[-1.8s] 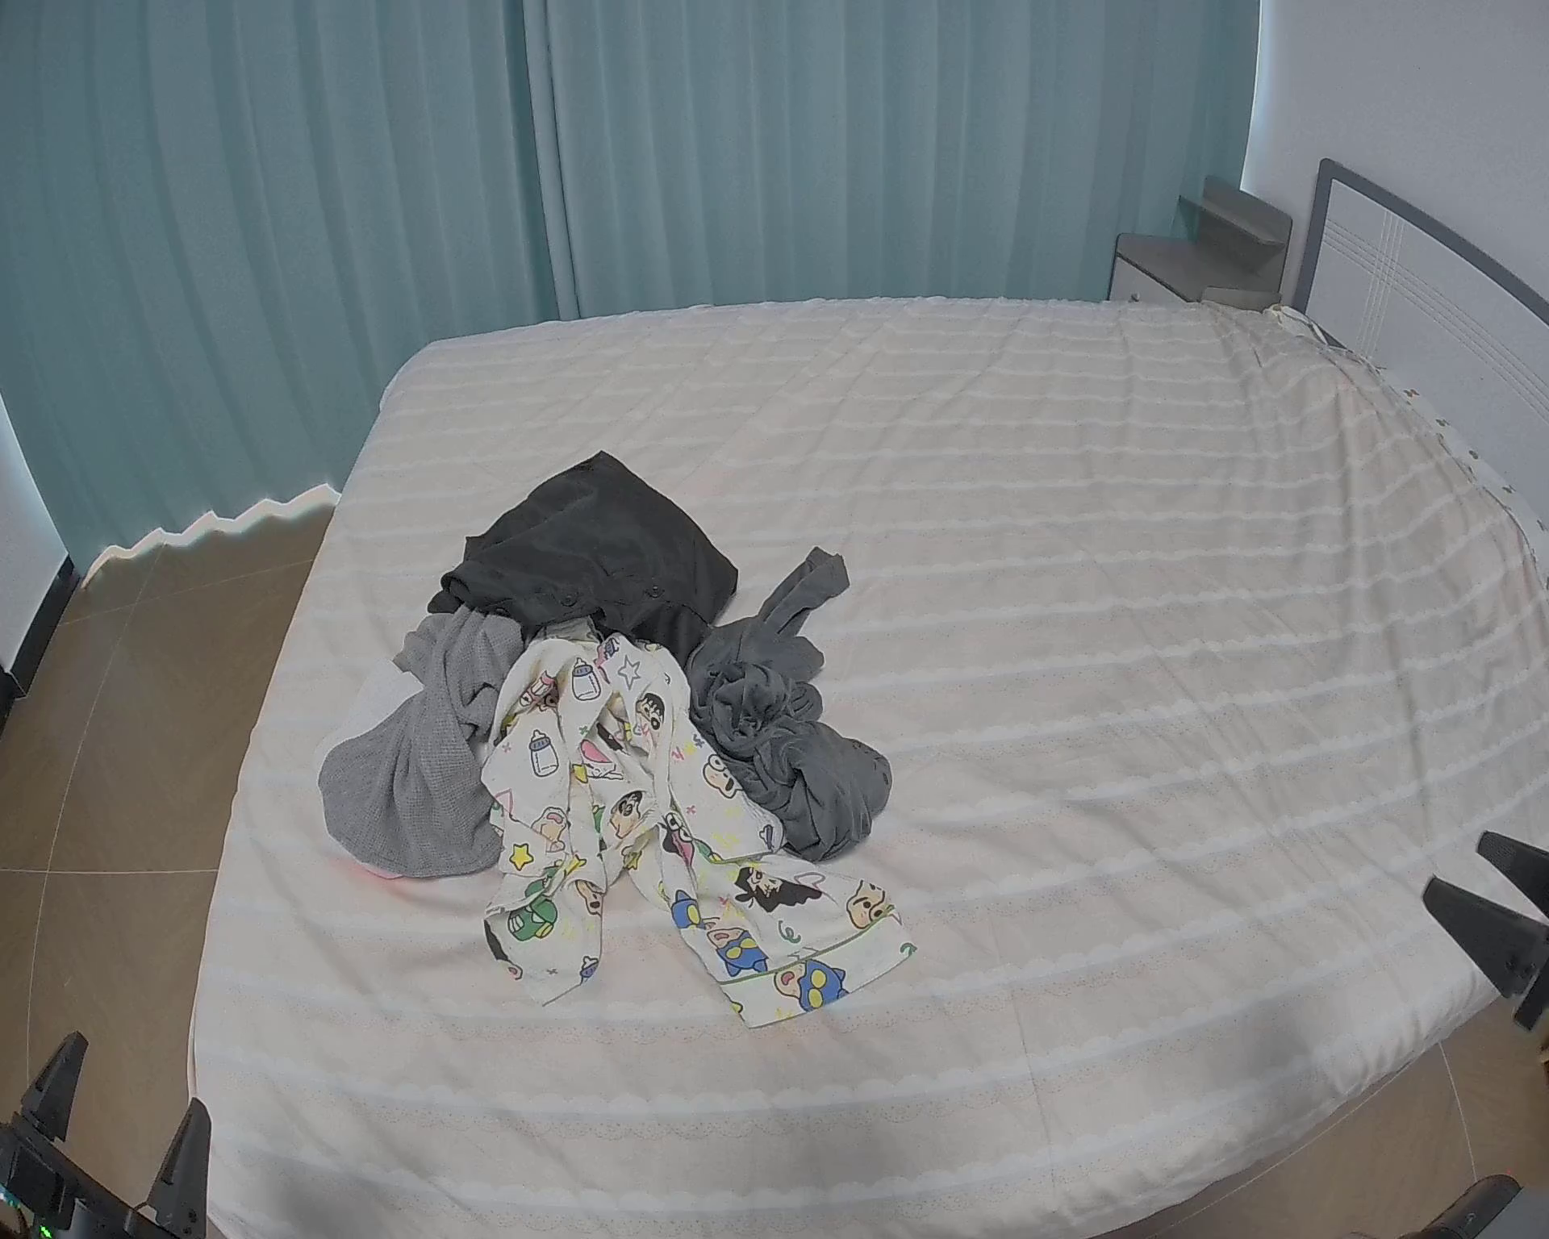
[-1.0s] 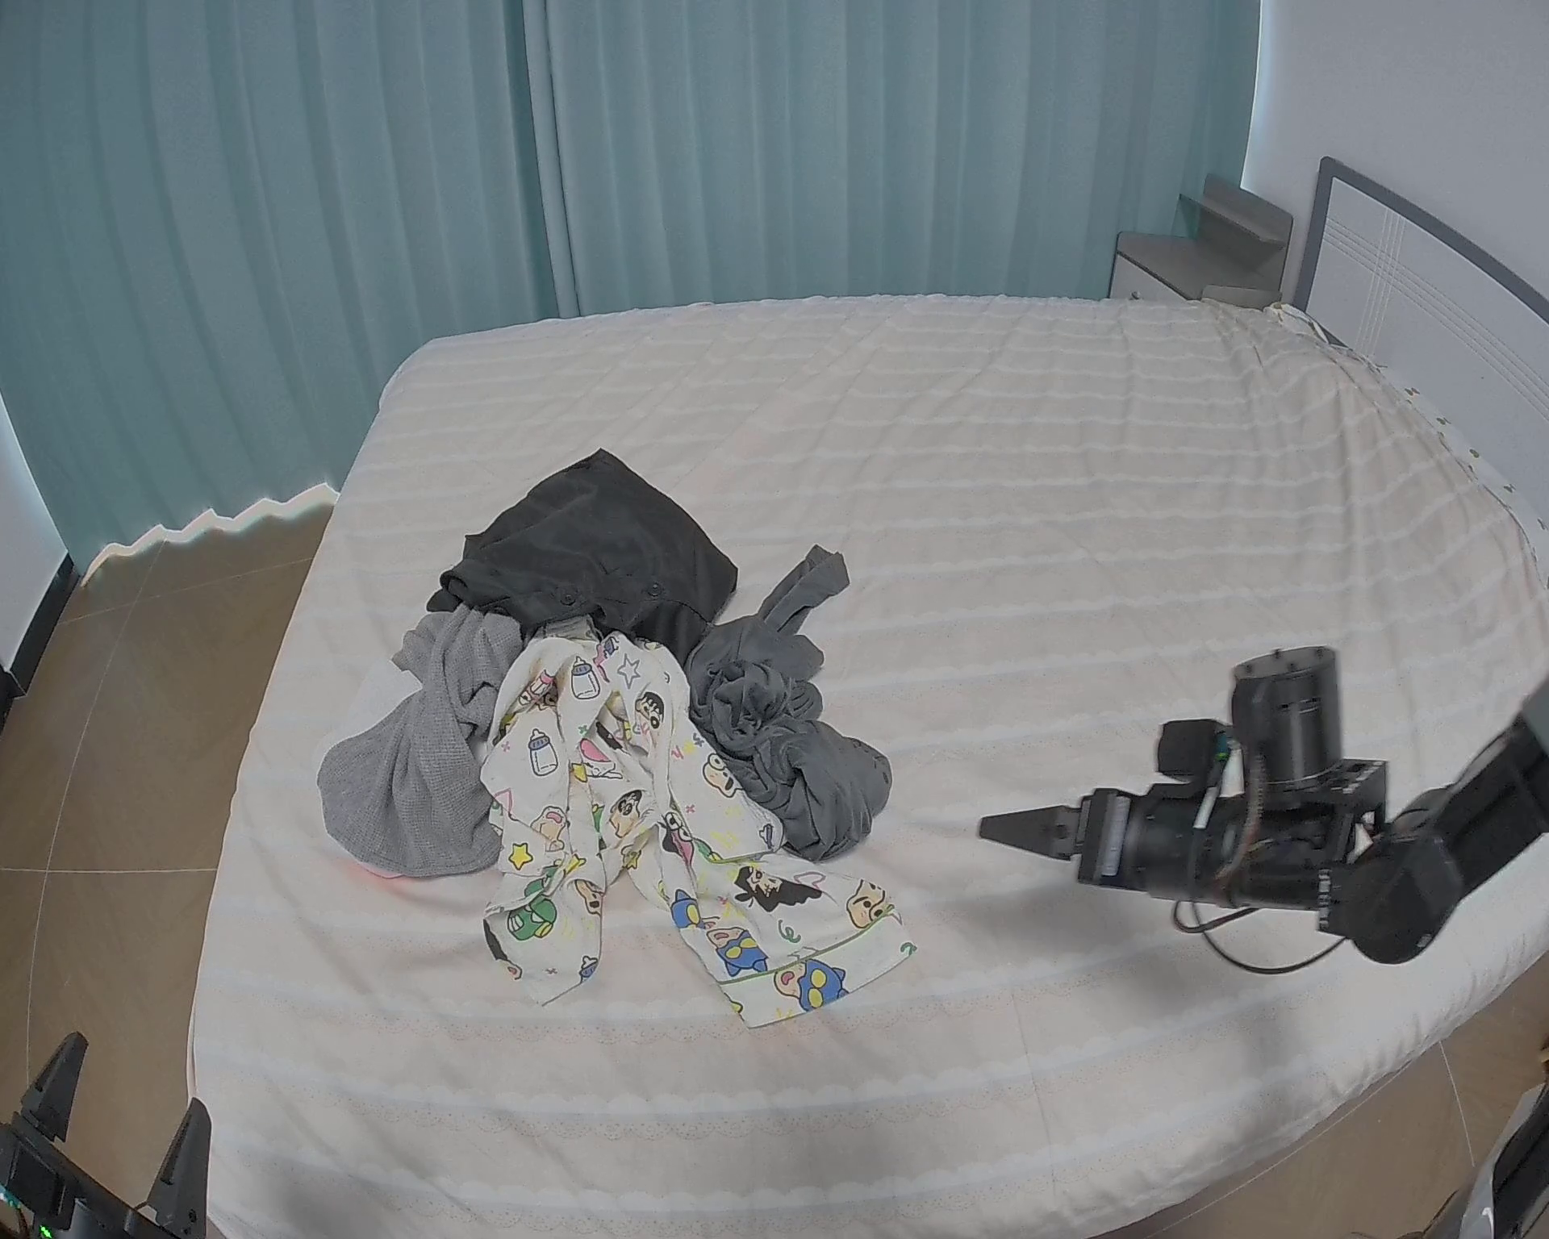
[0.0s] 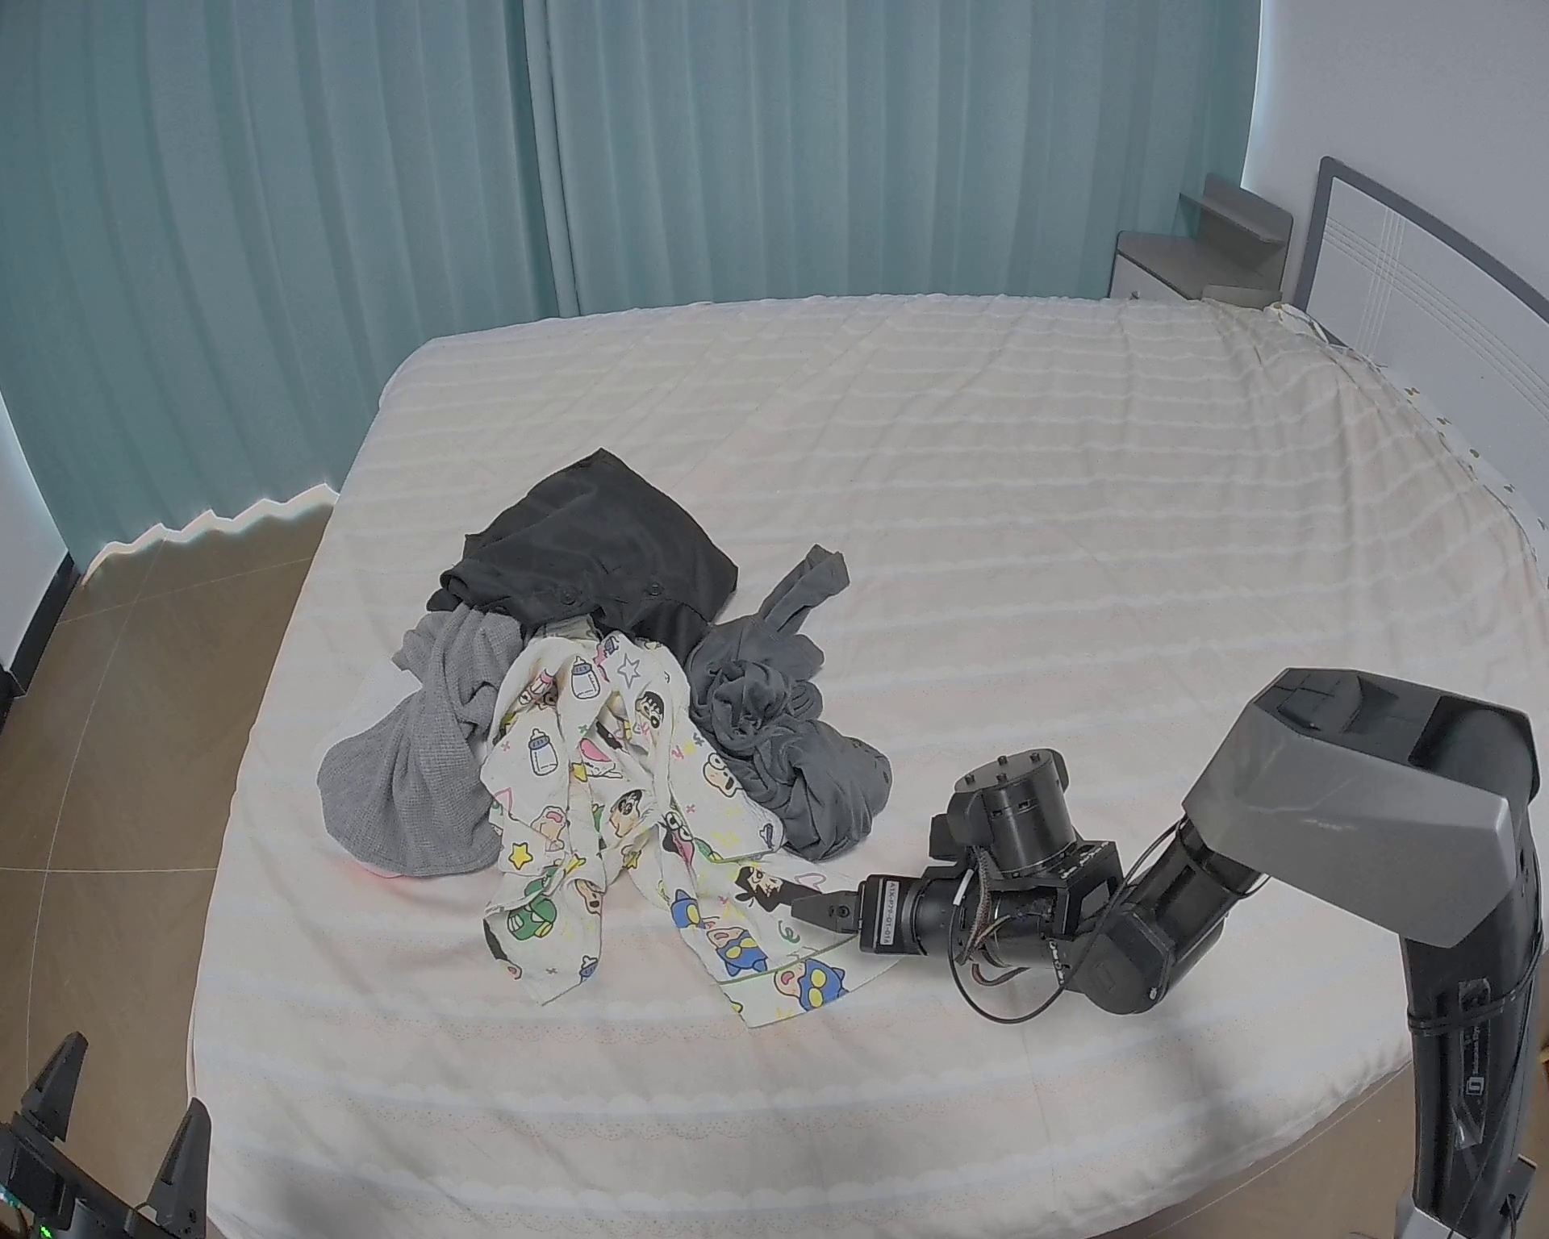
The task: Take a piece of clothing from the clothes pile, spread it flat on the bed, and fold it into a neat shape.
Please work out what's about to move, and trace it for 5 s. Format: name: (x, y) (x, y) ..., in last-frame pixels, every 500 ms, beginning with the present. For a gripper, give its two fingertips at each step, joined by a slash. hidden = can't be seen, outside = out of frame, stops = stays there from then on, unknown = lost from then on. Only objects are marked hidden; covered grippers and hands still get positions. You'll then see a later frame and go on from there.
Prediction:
white cartoon-print pajama shirt: (654, 828) (654, 828) (664, 823) (690, 811) (716, 799) (771, 789) (782, 684) (737, 635) (710, 608) (689, 581) (692, 561)
robot's left gripper: (80, 1045)/(192, 1110) (80, 1045)/(192, 1110) (80, 1045)/(192, 1110) (80, 1045)/(192, 1110) (78, 1042)/(190, 1108) (23, 908)/(135, 1060) (348, 1008)/(436, 1187) (523, 1006)/(621, 1181) (603, 934)/(735, 1066) (662, 923)/(833, 975) (633, 915)/(804, 932)
robot's right gripper: (796, 894)/(892, 902) (751, 909)/(849, 914) (795, 920)/(801, 921) (848, 899)/(854, 899) (939, 719)/(945, 720) (967, 494)/(972, 497) (837, 222)/(845, 230) (654, 120)/(665, 128) (612, 99)/(622, 106) (588, 64)/(599, 71) (609, 43)/(620, 51)

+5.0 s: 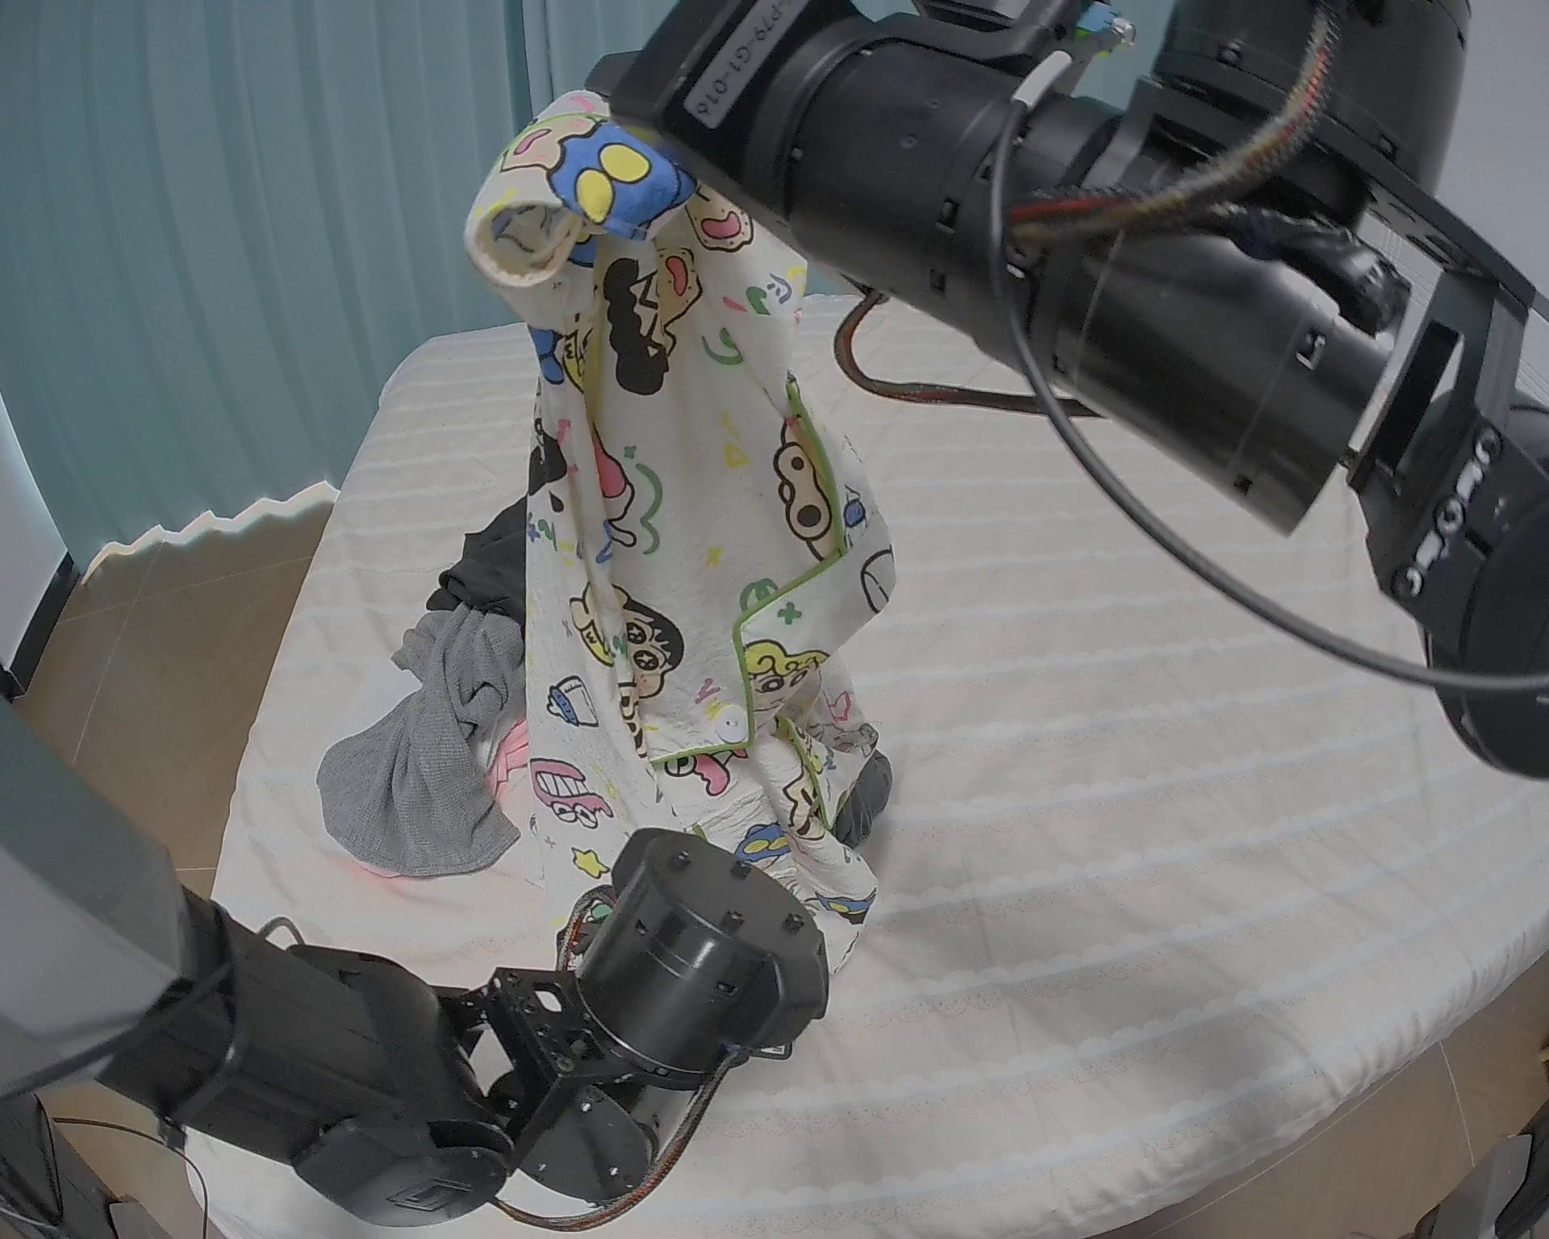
white cartoon-print pajama shirt: (692, 561) (700, 552) (715, 549) (737, 570) (764, 615) (780, 629) (793, 629) (802, 629) (801, 628) (799, 632) (799, 640)
robot's left gripper: (633, 915)/(804, 932) (593, 908)/(755, 919) (638, 912)/(736, 917) (644, 995)/(652, 997) (642, 1032)/(651, 1034) (661, 1068)/(669, 1070) (667, 1052)/(676, 1054) (600, 1038)/(754, 1059) (558, 1001)/(710, 1014) (493, 979)/(647, 997) (431, 954)/(584, 978)
robot's right gripper: (609, 43)/(620, 51) (625, 30)/(636, 38) (646, 23)/(656, 32) (734, 60)/(744, 68) (772, 166)/(781, 173) (810, 131)/(819, 139) (820, 133)/(829, 141) (821, 123)/(830, 132) (826, 125)/(835, 133) (829, 137)/(838, 146) (833, 145)/(842, 154)

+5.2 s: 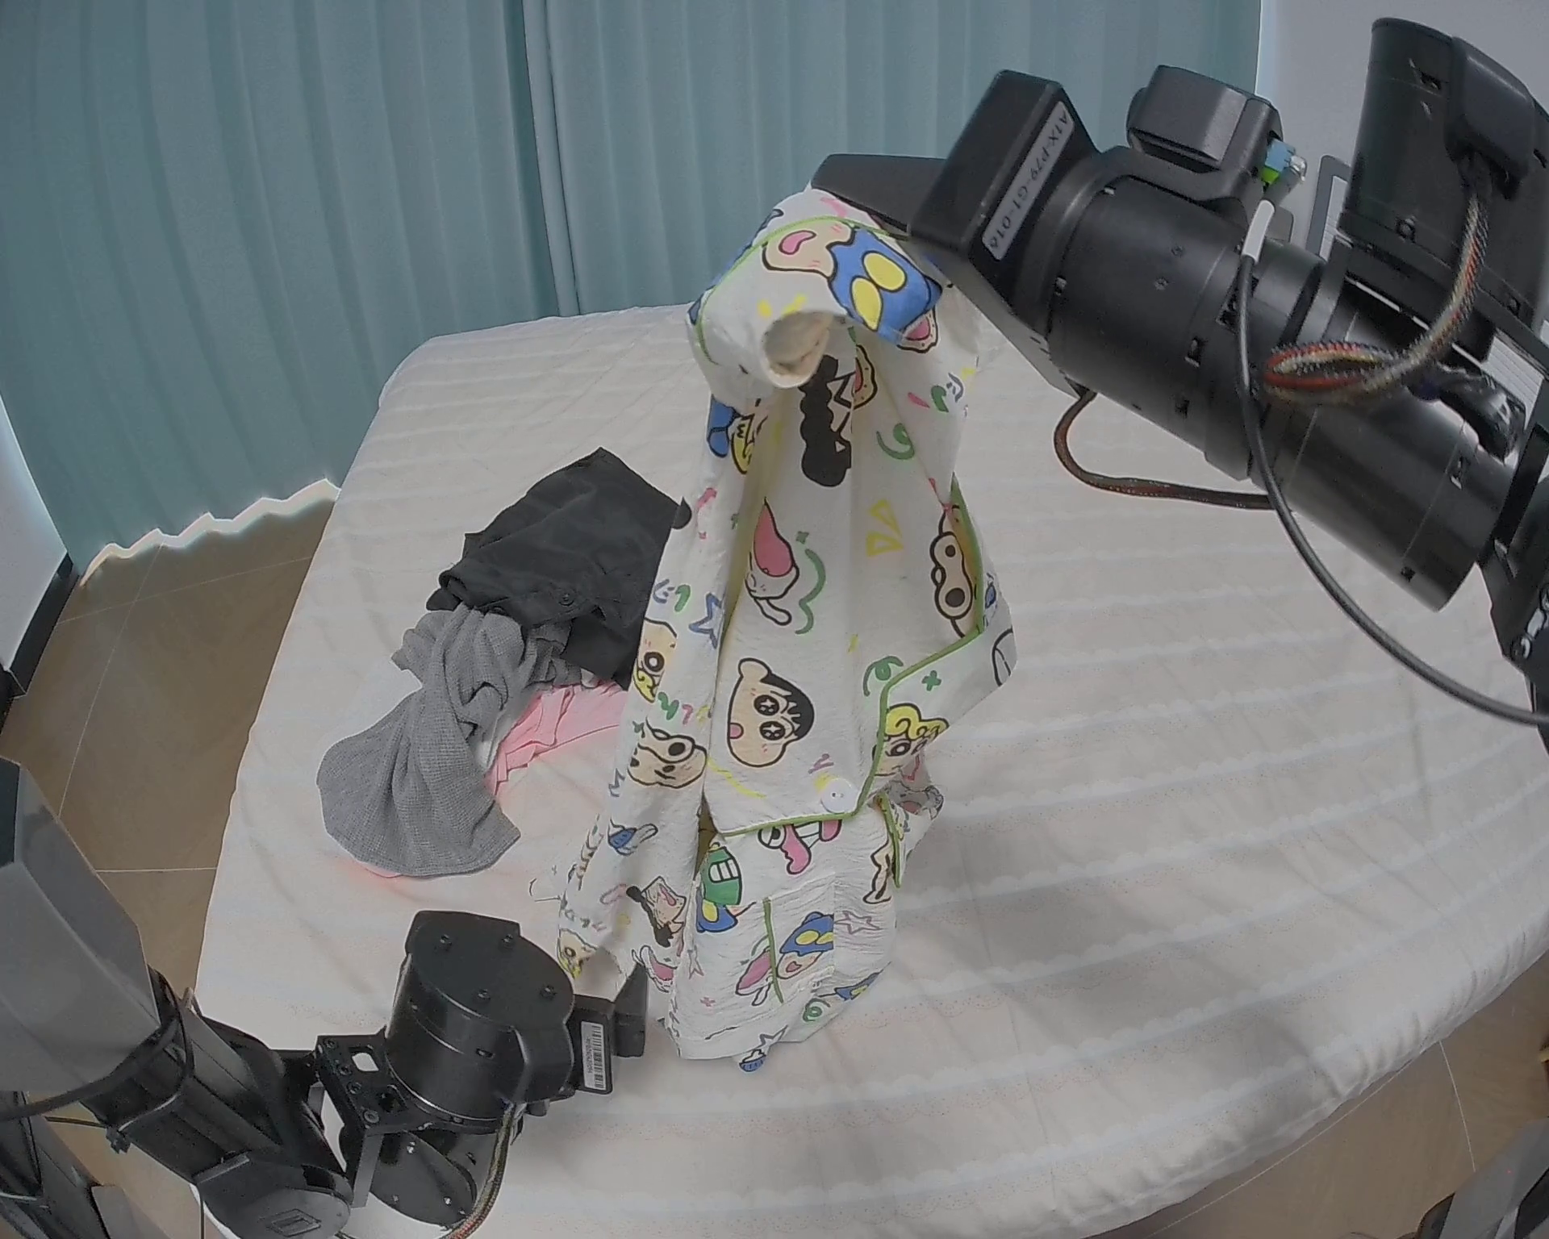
white cartoon-print pajama shirt: (799, 644) (799, 644) (801, 656) (811, 641) (821, 638) (831, 636) (827, 614) (800, 565) (780, 524) (783, 528) (779, 563)
robot's left gripper: (475, 948)/(628, 970) (511, 942)/(654, 982) (490, 835)/(586, 905) (537, 816)/(608, 894) (598, 843)/(652, 929) (644, 926)/(653, 942) (586, 931)/(588, 935) (366, 596)/(371, 596) (185, 231)/(190, 228) (165, 374)/(171, 373) (153, 423)/(158, 421)
robot's right gripper: (833, 145)/(841, 153) (832, 143)/(841, 152) (831, 163)/(840, 172) (843, 121)/(852, 130) (856, 94)/(864, 103) (864, 81)/(872, 91) (963, 132)/(970, 141) (1164, 276)/(1169, 282) (1295, 155)/(1299, 162) (1332, 246)/(1335, 252) (1344, 251)/(1346, 259)

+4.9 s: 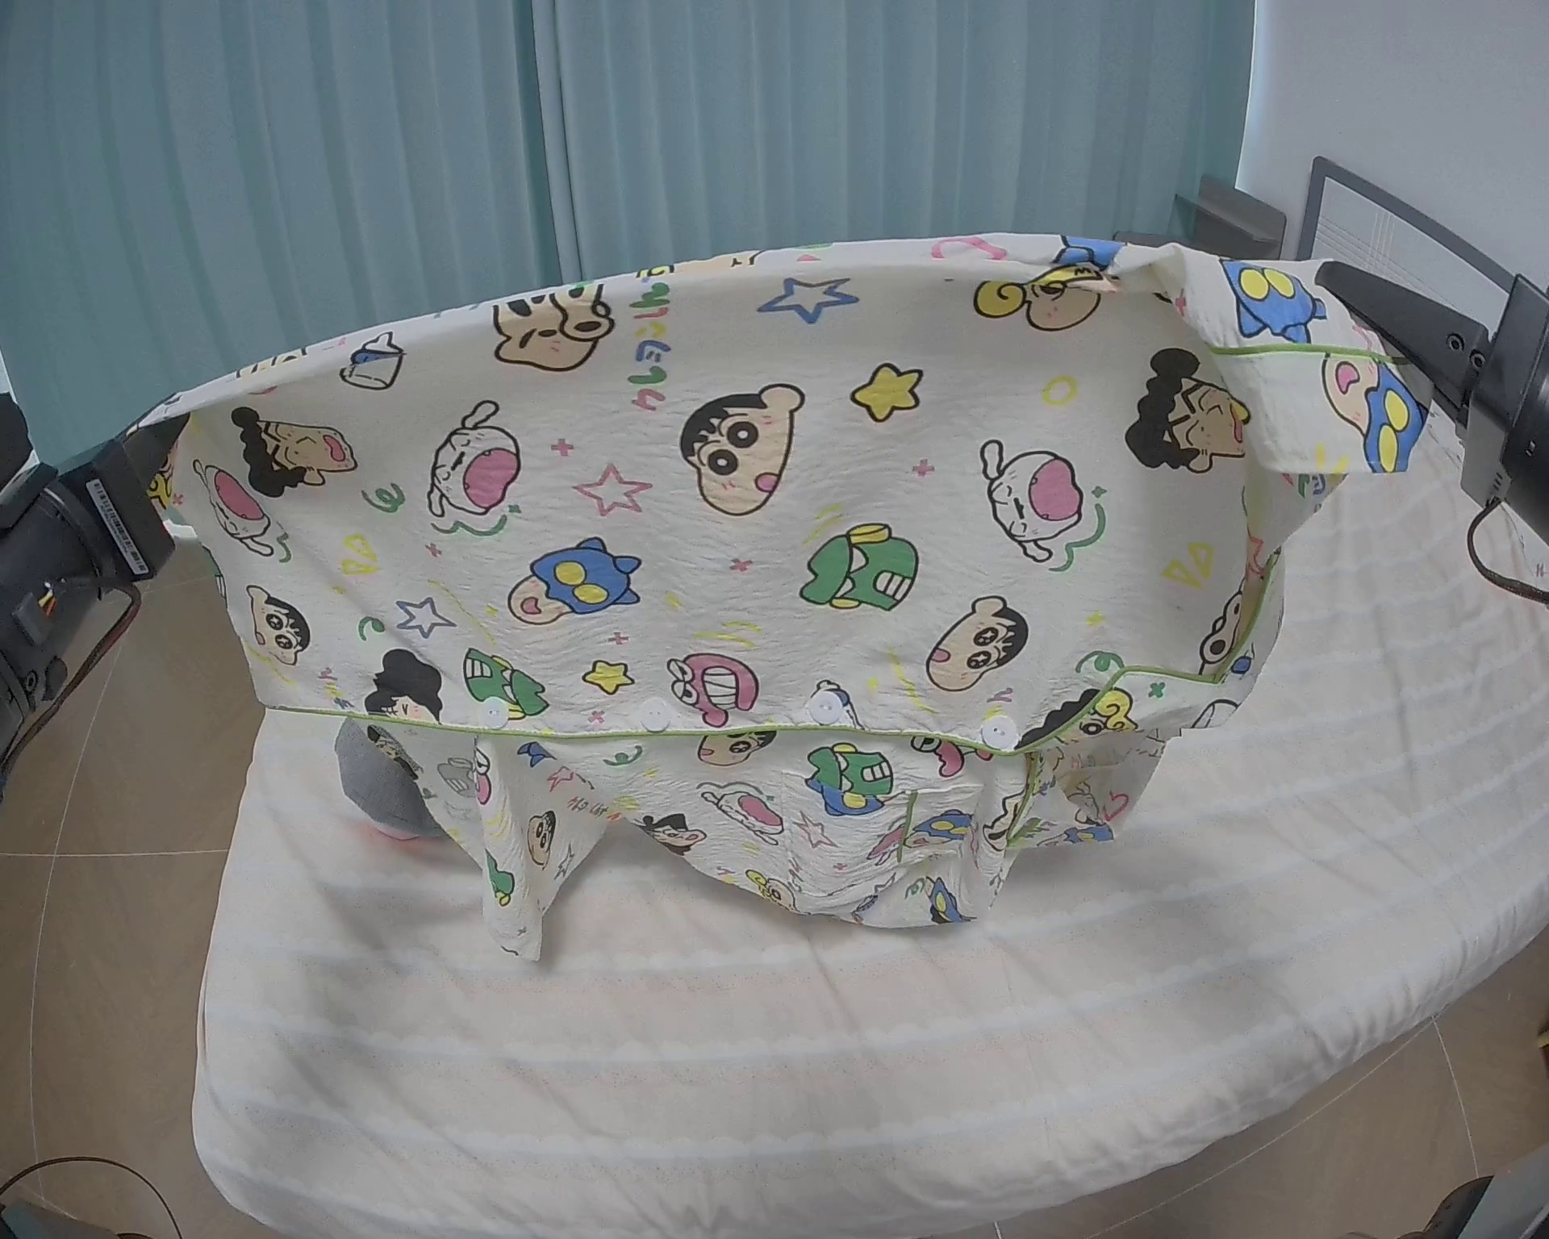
white cartoon-print pajama shirt: (777, 561) (786, 569) (795, 578) (808, 568) (824, 546) (839, 525) (844, 537) (848, 541) (852, 535) (859, 542) (845, 753)
robot's left gripper: (155, 410)/(159, 408) (148, 430)/(152, 427) (161, 425)/(166, 422) (166, 414)/(171, 411) (166, 397)/(171, 394) (174, 379)/(179, 376) (186, 372)/(192, 369) (187, 377)/(192, 374) (170, 387)/(175, 384) (143, 393)/(148, 390) (185, 604)/(191, 604)
robot's right gripper: (1338, 254)/(1340, 261) (1358, 255)/(1359, 262) (1365, 260)/(1367, 267) (1389, 236)/(1391, 243) (1413, 231)/(1415, 239) (1454, 209)/(1455, 217) (1460, 214)/(1461, 221) (1464, 227)/(1465, 234) (1495, 244)/(1496, 251) (1540, 244)/(1540, 251) (1460, 383)/(1461, 388)

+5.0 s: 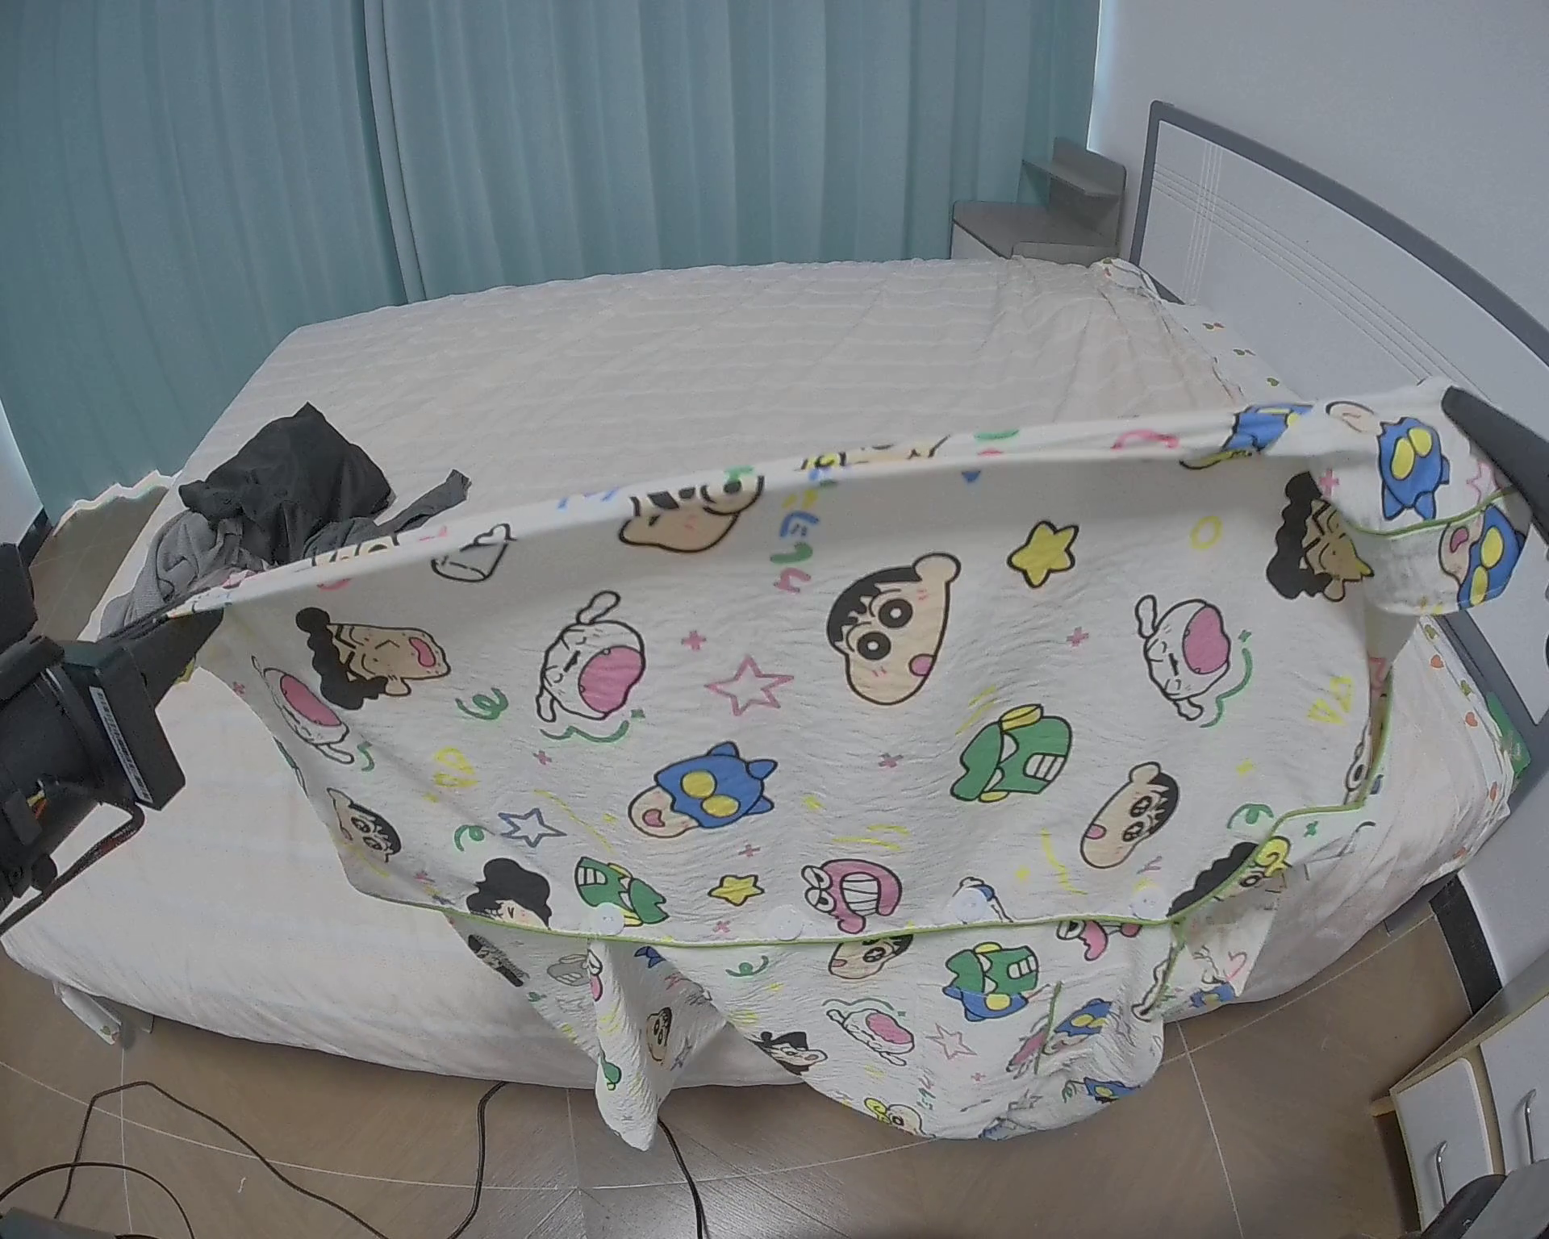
white cartoon-print pajama shirt: (845, 753) (825, 747) (847, 780) (860, 837) (854, 886) (844, 890) (842, 910) stops
robot's left gripper: (185, 604)/(191, 604) (288, 524)/(295, 523) (408, 489)/(414, 488) (499, 529)/(505, 529) (556, 610)/(561, 609) (562, 600)/(567, 599) (530, 644)/(581, 631) (454, 639)/(545, 608) (426, 704)/(523, 669) (422, 878)/(516, 813) (417, 901)/(506, 830)
robot's right gripper: (1460, 383)/(1461, 388) (1368, 451)/(1371, 455) (1313, 458)/(1317, 462) (1237, 499)/(1241, 502) (1170, 579)/(1174, 582) (1127, 578)/(1131, 581) (1071, 612)/(1110, 636) (1100, 544)/(1161, 604) (1091, 566)/(1146, 641) (1029, 630)/(1088, 707) (1006, 609)/(1066, 682)

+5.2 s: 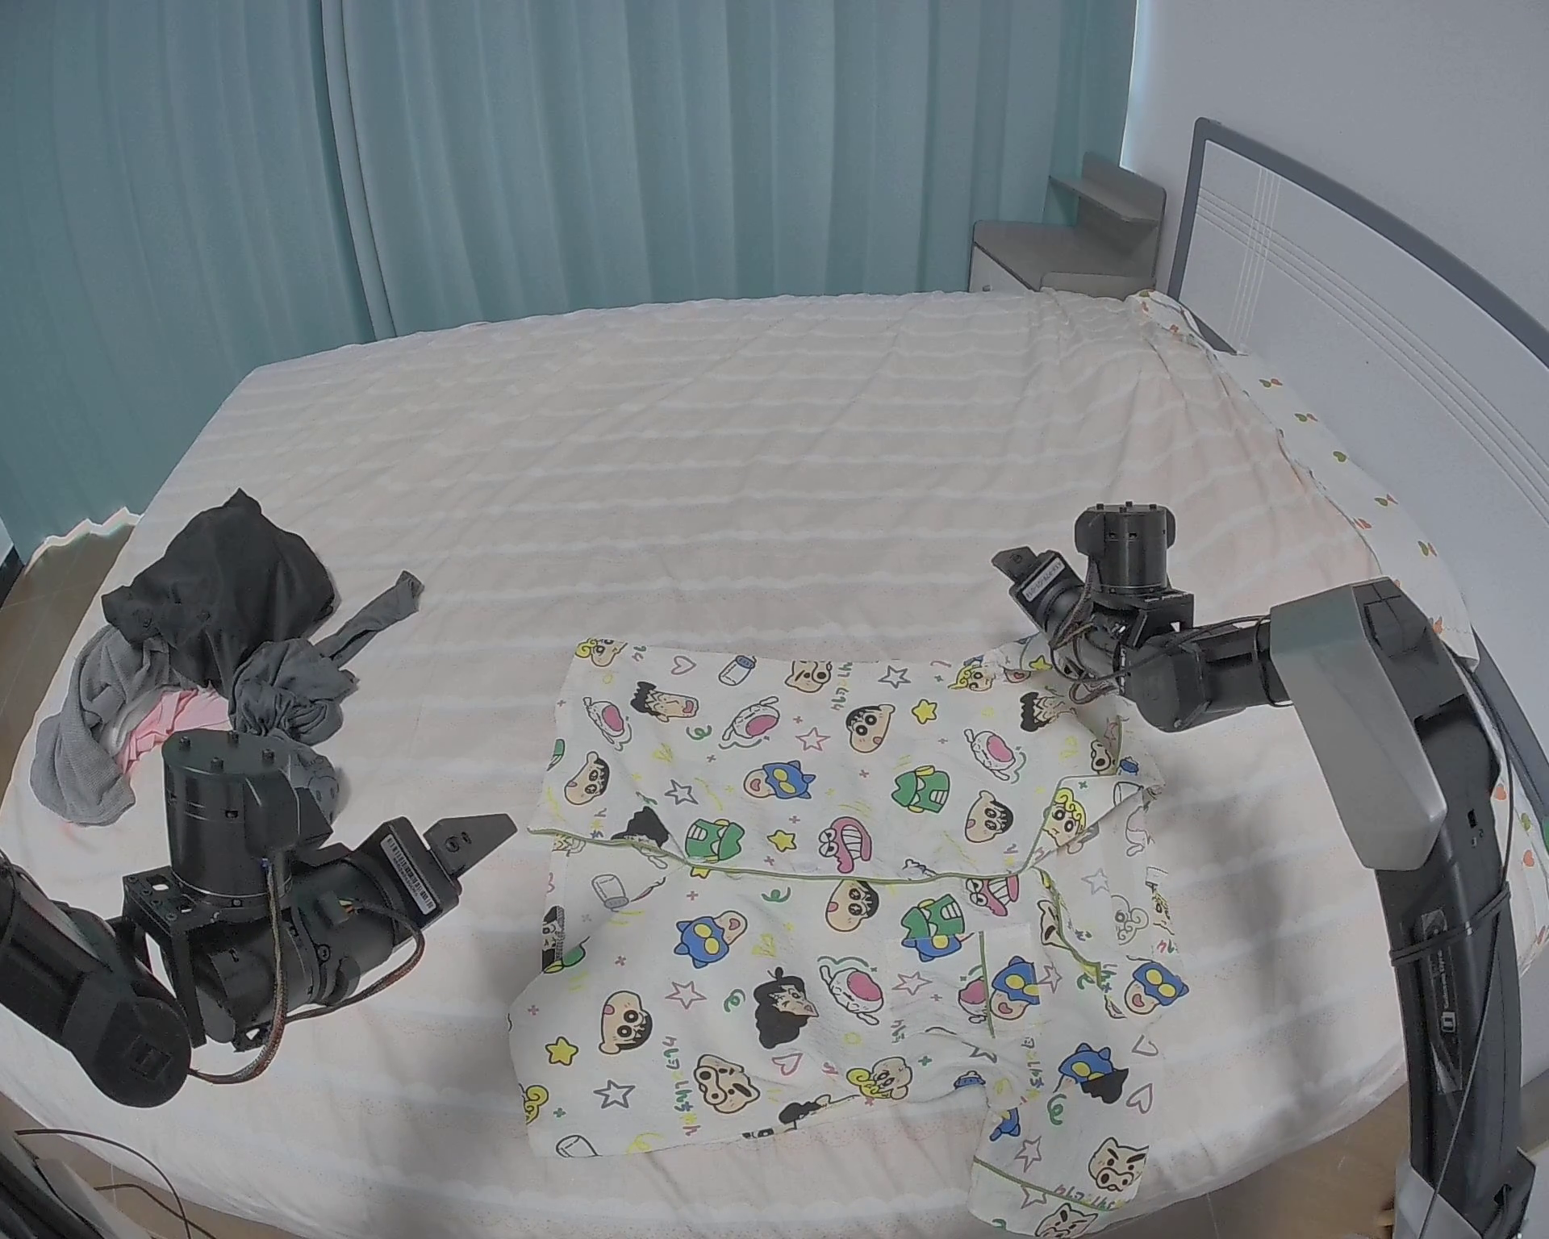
robot's left gripper: (414, 896)/(501, 824) (409, 896)/(495, 824) (412, 902)/(498, 830) (415, 906)/(502, 835) (424, 917)/(515, 851) (429, 923)/(523, 862) stops
robot's right gripper: (1000, 554)/(1058, 627) (1000, 611)/(1061, 677) (1042, 413)/(1103, 497) (1114, 246)/(1180, 342) (1190, 541)/(1253, 609) (1213, 957)/(1271, 964) (1171, 888)/(1216, 931) (1129, 874)/(1181, 912) (1101, 867)/(1157, 903) (1140, 887)/(1143, 889) (1191, 865)/(1193, 867)

